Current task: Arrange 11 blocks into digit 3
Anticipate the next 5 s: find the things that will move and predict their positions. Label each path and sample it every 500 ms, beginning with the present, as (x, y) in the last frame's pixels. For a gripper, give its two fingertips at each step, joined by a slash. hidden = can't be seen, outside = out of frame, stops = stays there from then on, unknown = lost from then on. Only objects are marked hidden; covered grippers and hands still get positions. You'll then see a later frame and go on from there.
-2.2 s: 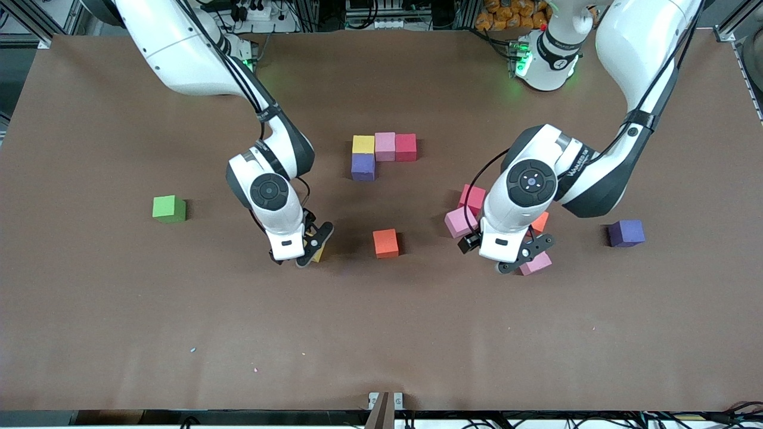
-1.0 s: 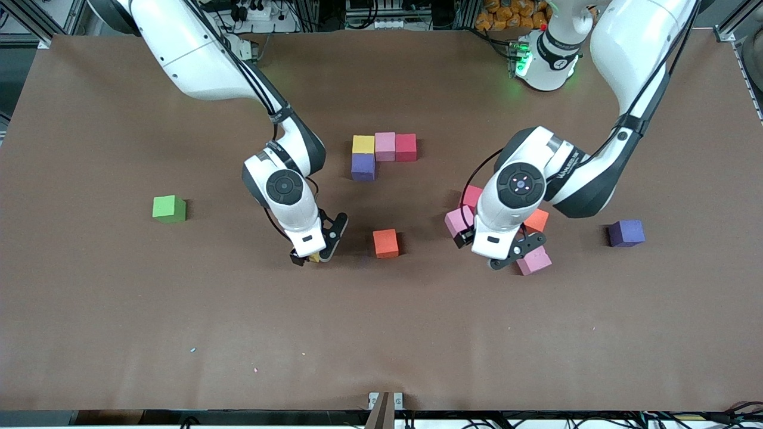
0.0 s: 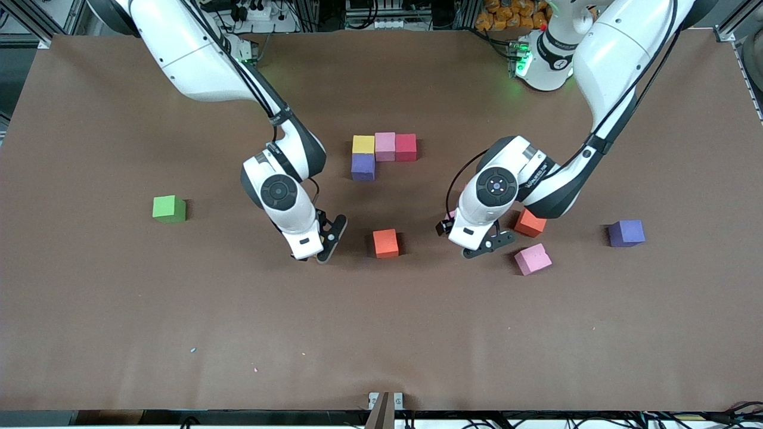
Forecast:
yellow block: (312, 248) (322, 236) (340, 219) (352, 205) (358, 195) (361, 190) stops
pink block: (460, 222) (460, 222) (460, 222) (460, 222) (460, 222) (460, 222) (460, 224) (457, 227) (453, 228) (447, 224) (440, 218)
robot's left gripper: (447, 232)/(477, 220) (448, 227)/(478, 216) (446, 230)/(475, 220) (445, 228)/(474, 218) (449, 227)/(469, 221) (450, 230)/(469, 223) (451, 234)/(469, 225) (451, 235)/(468, 224) (447, 234)/(463, 221) (441, 230)/(455, 215) (439, 228)/(447, 210)
robot's right gripper: (311, 253)/(319, 237) (311, 240)/(326, 229) (335, 220)/(353, 216) (346, 206)/(364, 205) (348, 196)/(365, 196) (348, 194)/(365, 195) (353, 191)/(370, 192) (353, 190)/(370, 191) (352, 190)/(369, 191) (349, 190)/(372, 191) (346, 189)/(377, 191)

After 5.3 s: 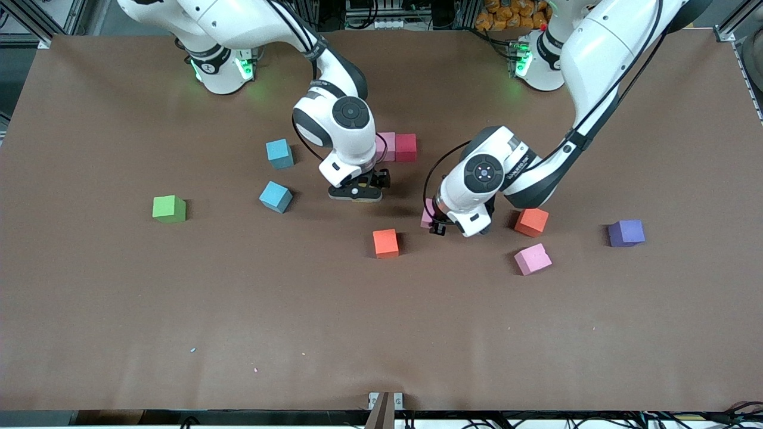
pink block: (435, 214) (423, 208) (410, 201) (402, 194) (399, 191) (396, 191) (394, 191) (391, 191) stops
light blue block: (275, 197) (275, 197) (275, 197) hidden hidden hidden hidden hidden (287, 203) (304, 207) (308, 208)
robot's left gripper: (432, 226)/(436, 205) (421, 218)/(421, 198) (410, 211)/(409, 191) (402, 204)/(401, 185) (398, 201)/(397, 182) (393, 197)/(393, 178) (394, 200)/(394, 181) (391, 201)/(390, 183) (388, 203)/(387, 184) stops
robot's right gripper: (346, 190)/(377, 191) (321, 200)/(353, 196) (288, 212)/(318, 199) (271, 211)/(295, 190) (259, 208)/(277, 184) (261, 208)/(278, 183) (269, 208)/(283, 183) (272, 205)/(283, 189) (278, 207)/(294, 196) (295, 202)/(313, 199) (298, 204)/(316, 202)

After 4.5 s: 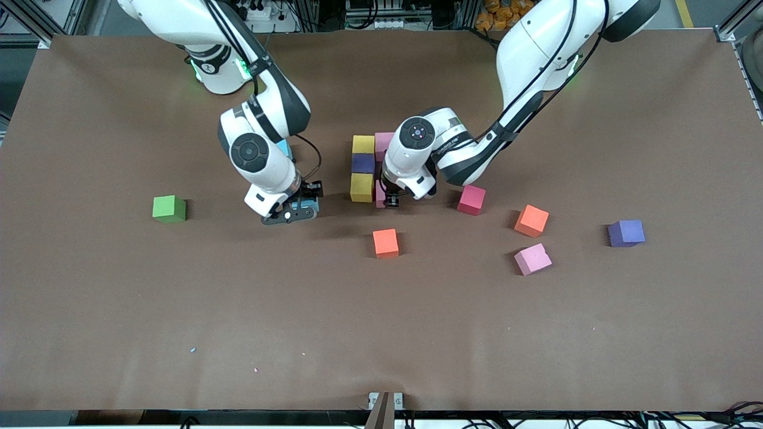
light blue block: (305, 207) (309, 208) (314, 209) (321, 210) (329, 213) (338, 217) (347, 220) (355, 220) (361, 217) stops
robot's left gripper: (387, 204)/(386, 185) (385, 202)/(384, 183) (384, 202)/(384, 183) (383, 200)/(383, 182) (383, 202)/(383, 178) (385, 205)/(386, 177) (392, 198)/(392, 169) (422, 207)/(423, 175) (466, 212)/(467, 179) (475, 203)/(482, 173) (473, 205)/(482, 176)
robot's right gripper: (295, 202)/(314, 199) (298, 204)/(316, 202) (302, 204)/(320, 202) (307, 205)/(325, 203) (319, 205)/(338, 204) (328, 217)/(347, 217) (337, 217)/(355, 219) (349, 214)/(367, 215) (350, 216)/(368, 217) (357, 209)/(375, 209) (355, 209)/(373, 209)

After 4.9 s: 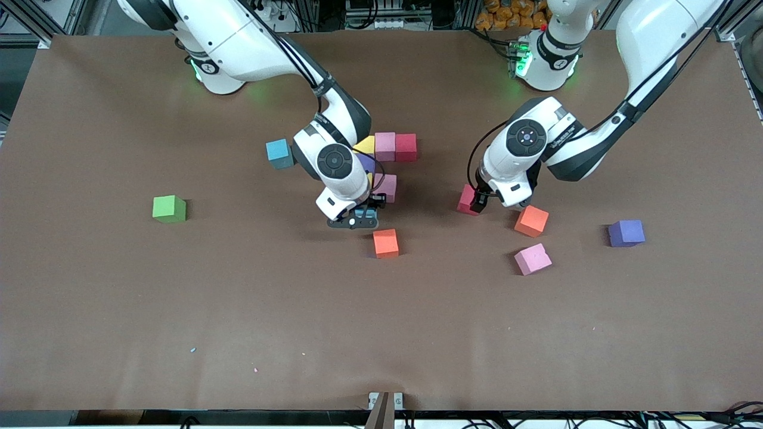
crimson block: (471, 199) (471, 199) (471, 199) (471, 199) (472, 198) (464, 199) (454, 199) (443, 200) (431, 196) (424, 195) (419, 193)
robot's left gripper: (474, 205)/(483, 176) (472, 208)/(481, 179) (468, 208)/(478, 181) (467, 210)/(478, 183) (469, 208)/(477, 188) (468, 211)/(474, 193) (456, 212)/(461, 194) (442, 209)/(445, 190) (431, 204)/(430, 185) (424, 205)/(423, 187) (419, 202)/(417, 184)
robot's right gripper: (356, 209)/(374, 209) (352, 210)/(370, 210) (352, 210)/(370, 210) (352, 210)/(370, 210) (353, 208)/(371, 208) (353, 207)/(371, 207) (347, 206)/(378, 207) (350, 214)/(383, 213) (360, 231)/(392, 229) (370, 241)/(402, 240) (374, 244)/(398, 243)

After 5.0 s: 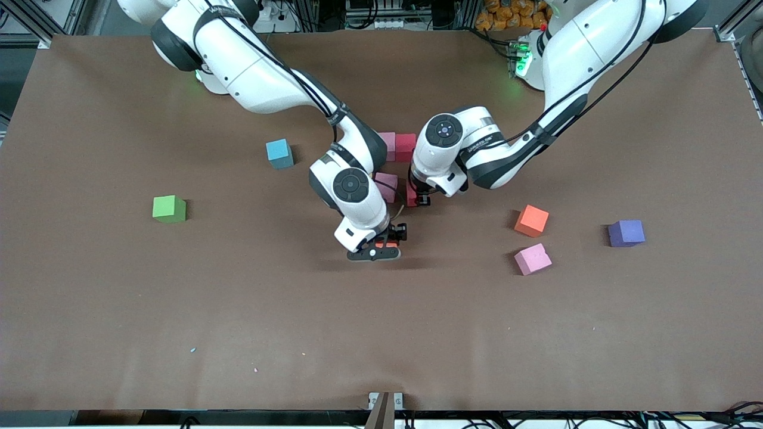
orange block: (385, 243) (377, 246) (368, 248) (365, 242) (362, 237) (360, 233) stops
robot's left gripper: (418, 202)/(417, 183) (414, 201)/(412, 183) (412, 200)/(411, 182) (410, 199)/(409, 181) (409, 199)/(407, 181) (406, 198)/(406, 180) (407, 198)/(406, 179) (406, 202)/(405, 174) (403, 199)/(402, 171) (421, 201)/(419, 170) (440, 209)/(442, 178)
robot's right gripper: (374, 245)/(398, 243) (362, 248)/(380, 248) (358, 245)/(376, 244) (353, 240)/(371, 238) (350, 234)/(367, 232) (350, 233)/(367, 231) stops

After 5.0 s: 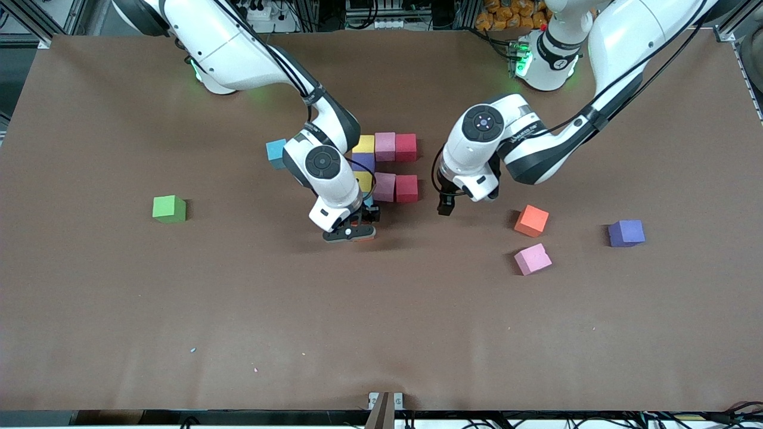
pink block: (533, 259) (533, 259) (533, 259) (533, 259) (533, 259) (533, 259) (533, 259) (533, 259) (533, 259) (523, 260) (496, 259)
robot's left gripper: (441, 209)/(443, 178) (459, 223)/(468, 193) (481, 239)/(497, 211) (505, 252)/(527, 228) (527, 260)/(555, 241) (527, 260)/(555, 244) (527, 262)/(555, 247) (524, 265)/(552, 250) (524, 265)/(550, 251) (525, 269)/(542, 259) (499, 272)/(512, 256)
robot's right gripper: (352, 228)/(369, 226) (352, 228)/(369, 225) (352, 228)/(369, 225) (352, 228)/(369, 225) (353, 227)/(370, 224) (352, 226)/(370, 224) (345, 226)/(375, 222) (328, 223)/(360, 218) (261, 225)/(296, 214) (158, 224)/(199, 211) (87, 206)/(134, 195)

